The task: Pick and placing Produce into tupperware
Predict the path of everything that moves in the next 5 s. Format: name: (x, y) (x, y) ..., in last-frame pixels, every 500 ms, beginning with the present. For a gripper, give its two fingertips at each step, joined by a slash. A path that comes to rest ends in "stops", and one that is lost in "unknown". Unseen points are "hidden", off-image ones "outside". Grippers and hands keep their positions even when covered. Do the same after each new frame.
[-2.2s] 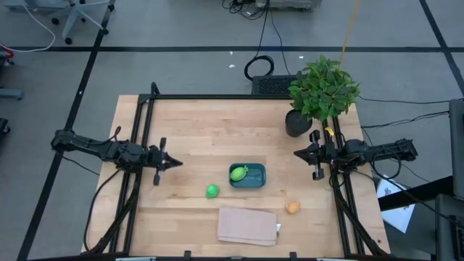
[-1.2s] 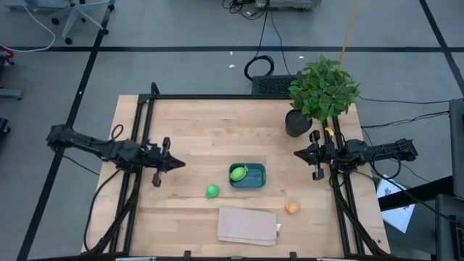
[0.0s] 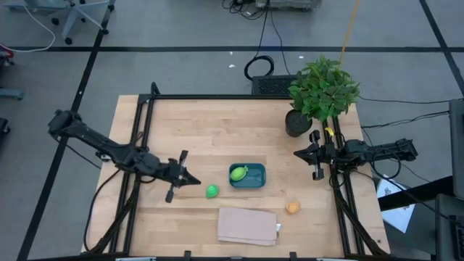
robot's left gripper: (201, 183)/(201, 184) (200, 192)/(200, 193) (205, 186)/(204, 189) (206, 181)/(203, 195) (208, 177)/(203, 194) (217, 178)/(217, 195) (205, 185)/(212, 198) (207, 186)/(216, 198) (208, 183)/(218, 195) (211, 186)/(213, 203) (212, 182)/(216, 198)

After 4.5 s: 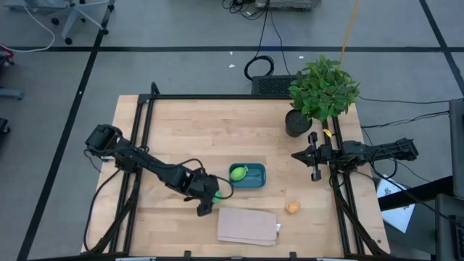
robot's left gripper: (211, 186)/(213, 203) (212, 182)/(216, 198) (206, 181)/(216, 195) (201, 183)/(214, 194) (204, 183)/(217, 193) (202, 185)/(217, 194) (204, 185)/(219, 194) (204, 185)/(218, 195) (205, 185)/(217, 194) stops

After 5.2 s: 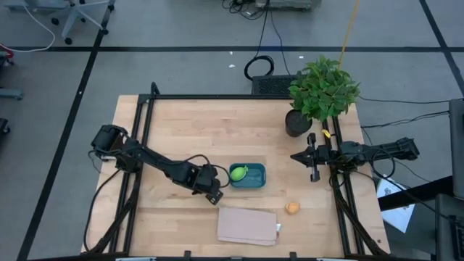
round green toy vegetable: hidden (210, 174) (212, 162) (211, 157) (215, 151) (227, 147) (245, 149) (254, 161) (256, 168) (256, 171) (255, 173)
robot's left gripper: (208, 185)/(215, 192) (209, 172)/(215, 180) (212, 159)/(215, 169) (212, 150)/(214, 163) (217, 146)/(219, 157) (229, 145)/(230, 155) (245, 147)/(246, 157) (253, 158)/(254, 167) (256, 164)/(255, 174) (256, 167)/(255, 177) (254, 170)/(253, 180)

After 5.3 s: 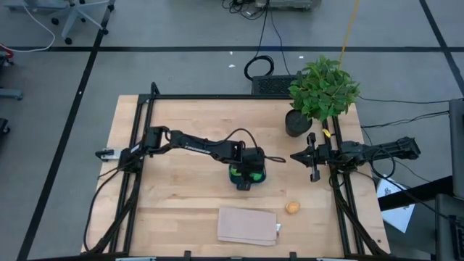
robot's left gripper: (255, 171)/(253, 180) (255, 171)/(253, 181) (255, 171)/(253, 183) (256, 170)/(253, 182) (251, 168)/(248, 181) (247, 167)/(247, 167) (248, 153)/(248, 153) (240, 135)/(240, 135) (216, 132)/(216, 132) (203, 135)/(203, 135) (192, 146)/(192, 146)

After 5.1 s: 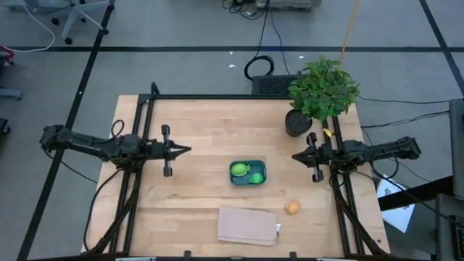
robot's right gripper: (293, 156)/(293, 156) (292, 162)/(292, 162) (292, 163)/(292, 163) (292, 165)/(292, 165) (295, 174)/(295, 174) (292, 178)/(292, 178) (292, 188)/(292, 188) (290, 195)/(290, 194) (291, 203)/(288, 199) (292, 206)/(288, 194) (293, 208)/(289, 194)

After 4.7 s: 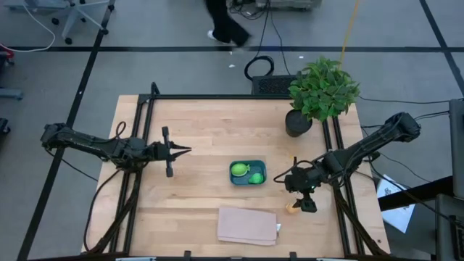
tan toy onion: (293, 207) (293, 207) (293, 207) hidden hidden hidden (295, 199) (292, 195) (290, 188) (288, 174) (286, 165)
robot's right gripper: (293, 207)/(290, 193) (292, 209)/(289, 195) (294, 213)/(290, 199) (294, 216)/(290, 202) (293, 216)/(289, 203) (293, 213)/(290, 204) (294, 210)/(291, 201) (290, 203)/(287, 194) (289, 196)/(283, 186) (288, 181)/(284, 171) (283, 171)/(280, 160)

